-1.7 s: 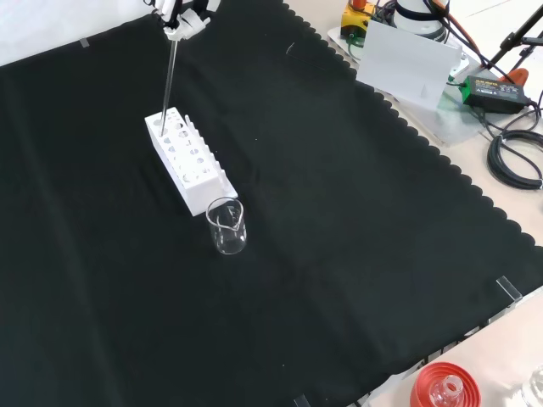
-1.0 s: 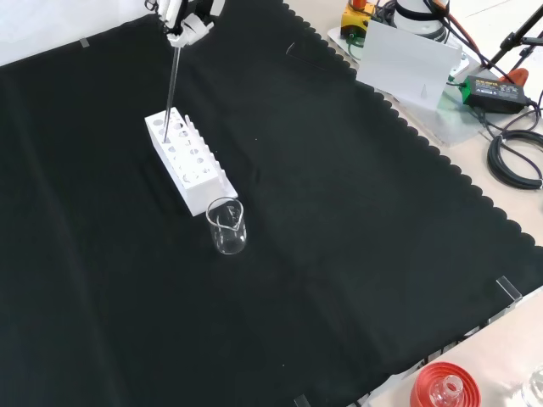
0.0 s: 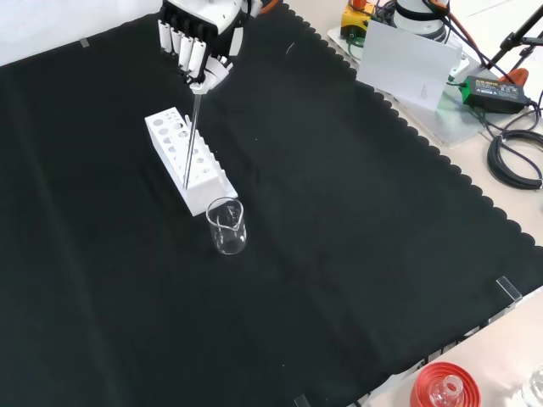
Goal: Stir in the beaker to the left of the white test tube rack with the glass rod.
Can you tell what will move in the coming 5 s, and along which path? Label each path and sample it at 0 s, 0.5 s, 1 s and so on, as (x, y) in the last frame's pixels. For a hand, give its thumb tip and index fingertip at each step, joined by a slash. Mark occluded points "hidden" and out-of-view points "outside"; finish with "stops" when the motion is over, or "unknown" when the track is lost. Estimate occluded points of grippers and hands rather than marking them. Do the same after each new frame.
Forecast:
glass stirring rod: (193, 131) (206, 139) (219, 148) (225, 157) (225, 171) (221, 183) (217, 191) (221, 187) (230, 177) (237, 180) (227, 181)
white five-fingered robot hand: (196, 89)/(193, 79) (210, 99)/(207, 89) (224, 108)/(220, 100) (230, 120)/(225, 112) (229, 133)/(224, 128) (223, 148)/(216, 144) (217, 160)/(210, 156) (223, 155)/(216, 151) (235, 145)/(229, 140) (241, 147)/(235, 143) (228, 147)/(221, 143)

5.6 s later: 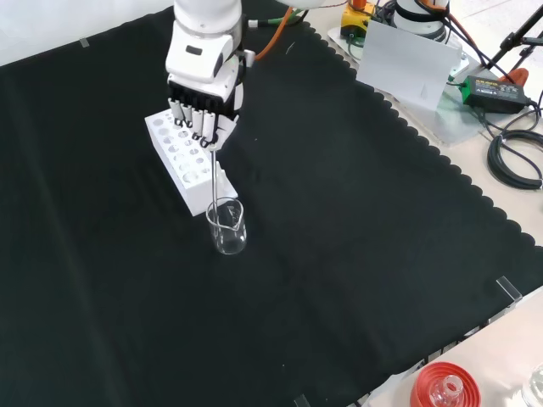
glass stirring rod: (214, 181) (230, 179) (219, 187) (212, 188) (219, 179) (226, 179) (228, 192) (223, 196) (216, 191) (227, 188) (233, 192)
white five-fingered robot hand: (213, 147)/(204, 143) (232, 145)/(226, 140) (217, 154)/(209, 151) (208, 155)/(200, 152) (217, 143)/(209, 140) (228, 143)/(221, 139) (231, 159)/(223, 157) (224, 163)/(215, 162) (215, 158)/(207, 156) (229, 155)/(221, 152) (236, 159)/(229, 156)

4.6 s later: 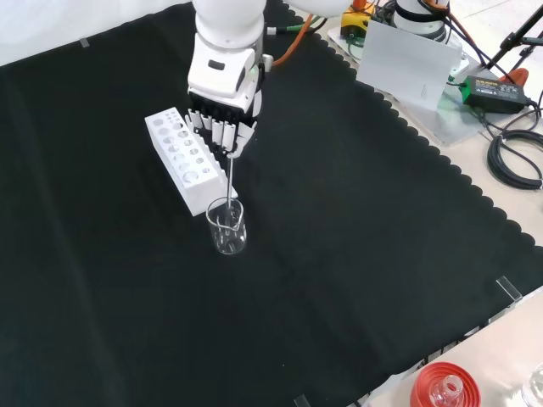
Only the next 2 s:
glass stirring rod: (230, 187) (234, 193) (234, 195) (227, 194) (220, 193)
white five-fingered robot hand: (232, 154)/(225, 151) (237, 161)/(230, 158) (237, 164)/(229, 161) (229, 161)/(221, 160) (221, 159)/(212, 158)

